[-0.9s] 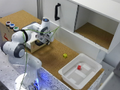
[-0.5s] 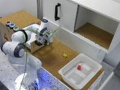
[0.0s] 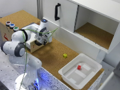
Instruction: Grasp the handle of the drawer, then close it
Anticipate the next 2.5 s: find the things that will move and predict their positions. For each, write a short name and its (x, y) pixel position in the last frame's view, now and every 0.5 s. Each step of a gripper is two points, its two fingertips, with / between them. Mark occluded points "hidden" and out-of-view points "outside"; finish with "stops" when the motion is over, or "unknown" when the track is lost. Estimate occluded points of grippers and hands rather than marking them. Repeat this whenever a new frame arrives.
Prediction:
wooden drawer with black handle: (35, 39) (34, 38) (32, 37) (30, 36) (28, 34) (26, 33)
gripper: (46, 41)/(44, 39) (45, 40)/(44, 39) (43, 39)/(42, 38) (41, 37)/(40, 37) (39, 36)/(37, 35) (36, 34)/(35, 33)

